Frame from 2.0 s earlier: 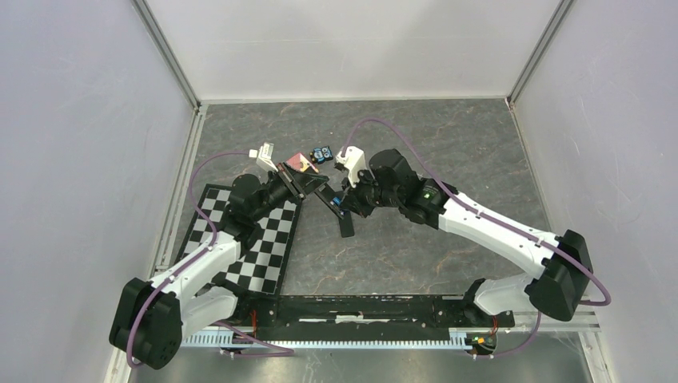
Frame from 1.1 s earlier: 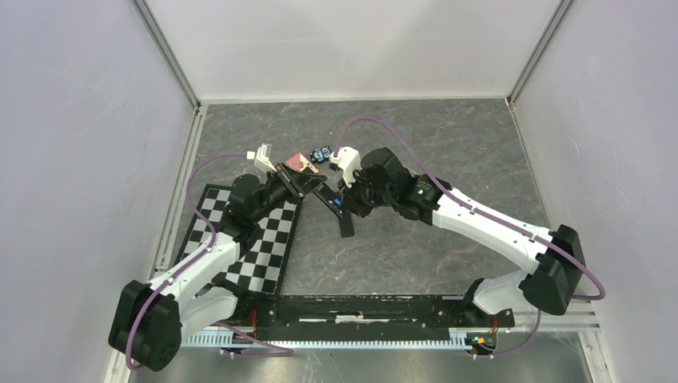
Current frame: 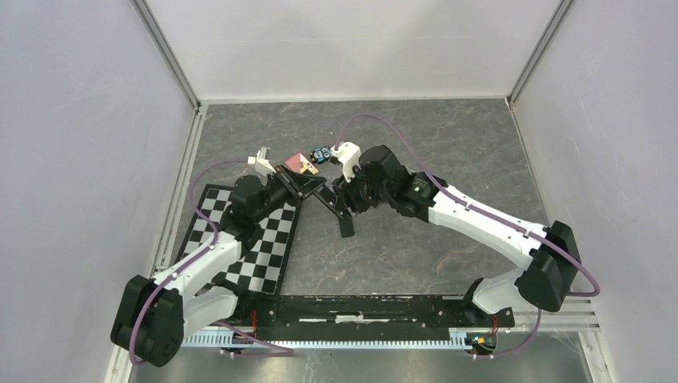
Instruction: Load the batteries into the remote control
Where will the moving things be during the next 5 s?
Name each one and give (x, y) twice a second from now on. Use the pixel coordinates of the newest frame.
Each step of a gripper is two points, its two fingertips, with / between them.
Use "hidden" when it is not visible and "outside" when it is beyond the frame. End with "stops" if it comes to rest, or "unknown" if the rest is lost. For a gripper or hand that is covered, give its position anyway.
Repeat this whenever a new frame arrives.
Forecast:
black remote control with battery compartment: (329, 199) (330, 199) (332, 196) (334, 193) (335, 191) (333, 188) (332, 186) stops
blue battery: hidden hidden (346, 200) (346, 199) (346, 197) (345, 194) (344, 190) (343, 188) (338, 187) stops
robot's left gripper: (324, 180)/(325, 178) (323, 181)/(324, 179) (323, 176)/(323, 174) (324, 173)/(324, 171) (323, 172)/(323, 171) (323, 171)/(322, 169) stops
robot's right gripper: (335, 206)/(344, 196) (326, 199)/(343, 182) (341, 180)/(362, 171) (372, 178)/(389, 178) (379, 172)/(395, 175) (371, 186)/(380, 190) (367, 187)/(368, 189) (354, 189)/(355, 189) (350, 187)/(351, 187) (348, 189)/(350, 187) (343, 192)/(345, 191)

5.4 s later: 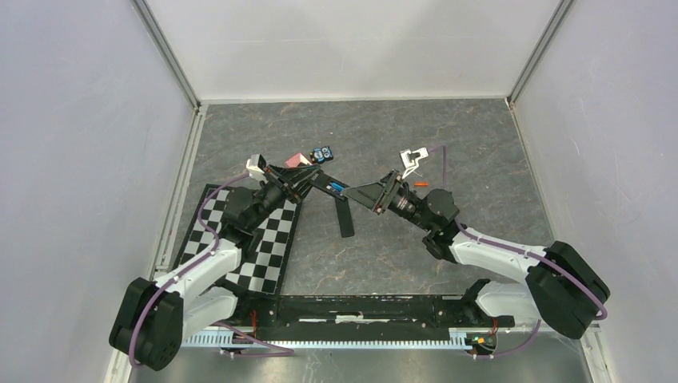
black remote control with battery compartment: (327, 184) (327, 185) (328, 186) (328, 187) (329, 188) (336, 197) (317, 196) (318, 197) (319, 198) (321, 200) (330, 205)
blue battery: (337, 187) (336, 187) (337, 189) (337, 190) (338, 191) (345, 204) (326, 201) (328, 202) (329, 203) (331, 205) (338, 211)
robot's left gripper: (321, 168)/(320, 166) (321, 169)/(320, 167) (321, 170)/(320, 168) (323, 170)/(322, 168) (324, 169)/(323, 167) (330, 176)/(330, 175) (309, 179)/(310, 177) (313, 181)/(314, 179) (313, 180)/(314, 178) (315, 181)/(315, 179) (324, 187)/(325, 185)
robot's right gripper: (342, 190)/(344, 190) (341, 190)/(344, 191) (343, 187)/(345, 187) (340, 188)/(340, 188) (338, 188)/(340, 190) (347, 194)/(353, 187) (364, 191)/(383, 180) (371, 206)/(387, 192) (370, 203)/(382, 193) (374, 201)/(380, 195) (378, 211)/(385, 205)

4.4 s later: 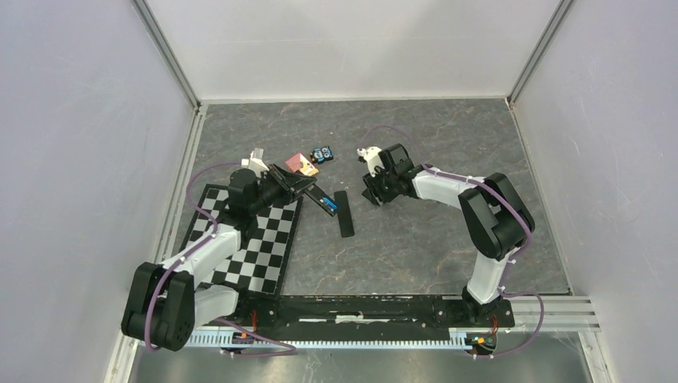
blue battery: (329, 204) (337, 210) (340, 210) (334, 205) (332, 207) (329, 209) (327, 212) (325, 215) stops
small black battery cover: (372, 197) (360, 196) (354, 194) (357, 193) (362, 195) (367, 197) (371, 207) (373, 226) stops
robot's left gripper: (314, 181)/(315, 179) (321, 185)/(322, 184) (333, 187)/(335, 186) (317, 182)/(319, 180) (313, 185)/(315, 183) (312, 185)/(314, 184) (311, 189)/(313, 188) (311, 193)/(313, 192) stops
robot's right gripper: (374, 201)/(380, 195) (379, 212)/(386, 206) (374, 205)/(379, 202) (355, 194)/(373, 185) (347, 186)/(368, 178) (354, 183)/(374, 176) (377, 197)/(396, 192) (380, 221)/(398, 212) (372, 237)/(386, 222) (375, 236)/(384, 225) (378, 235)/(383, 227)

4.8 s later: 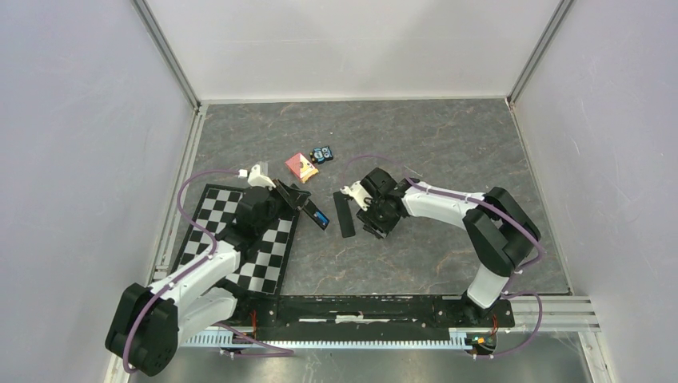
black remote control with battery compartment: (311, 211) (322, 212) (334, 209) (340, 204) stops
blue battery: (320, 217) (329, 218) (340, 215) hidden hidden hidden hidden hidden hidden hidden hidden
robot's left gripper: (306, 194)/(308, 193) (313, 196)/(316, 195) (332, 188)/(334, 187) (335, 183)/(336, 182) (337, 185)/(338, 184) (338, 189)/(340, 188) (338, 190)/(340, 189) (338, 190)/(340, 189) (339, 190)/(341, 189) (341, 190)/(342, 189) (347, 190)/(348, 189)
robot's right gripper: (378, 235)/(384, 227) (378, 234)/(384, 226) (365, 227)/(372, 219) (351, 219)/(359, 213) (349, 224)/(356, 218) (351, 225)/(358, 218) (348, 224)/(356, 218) (346, 226)/(352, 220) stops

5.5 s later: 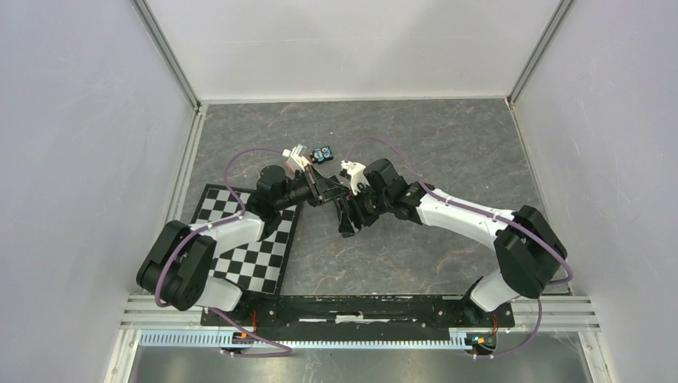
black remote control with battery compartment: (344, 202) (347, 202) (347, 198) (345, 194) (342, 191) (340, 186) (338, 193) (336, 197) (333, 199) hidden hidden
small black battery cover: hidden (353, 214) (356, 212) (356, 208) (353, 204) (352, 198) (349, 206) hidden hidden hidden hidden
robot's left gripper: (348, 190)/(349, 190) (348, 193)/(350, 191) (347, 186)/(348, 185) (345, 179)/(346, 177) (342, 176)/(342, 174) (339, 169)/(339, 167) (338, 173)/(339, 172) (344, 185)/(344, 185) (341, 184)/(341, 184) (330, 183)/(340, 185) (300, 182)/(321, 177)
robot's right gripper: (341, 228)/(353, 218) (339, 222)/(355, 210) (354, 213)/(366, 213) (352, 199)/(359, 203) (350, 199)/(352, 201) (344, 190)/(345, 190) (341, 193)/(348, 189) (342, 213)/(345, 198) (333, 210)/(333, 208) (338, 189)/(339, 187) (415, 158)/(418, 157)

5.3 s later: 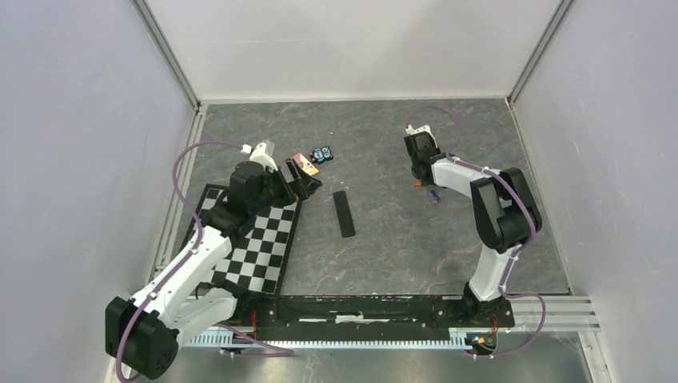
plain black remote control: (343, 214) (343, 214) (343, 214) (343, 214) (343, 214) (344, 214) (350, 213) (348, 198) (343, 194) (342, 197) (350, 206)
robot's left gripper: (298, 189)/(320, 182) (301, 193)/(323, 186) (302, 196)/(324, 189) (291, 195)/(315, 186) (282, 193)/(306, 183) (281, 193)/(305, 183) (294, 197)/(317, 188) (321, 202)/(340, 193) (336, 196)/(345, 190) (345, 194)/(345, 194) (357, 201)/(357, 201)
robot's right gripper: (442, 172)/(444, 171) (440, 178)/(449, 174) (424, 173)/(440, 168) (355, 198)/(378, 189) (335, 220)/(355, 210) (343, 219)/(351, 216) (350, 219)/(359, 216) (351, 206)/(359, 201) (339, 203)/(347, 199) (340, 203)/(356, 192) (339, 177)/(347, 155)

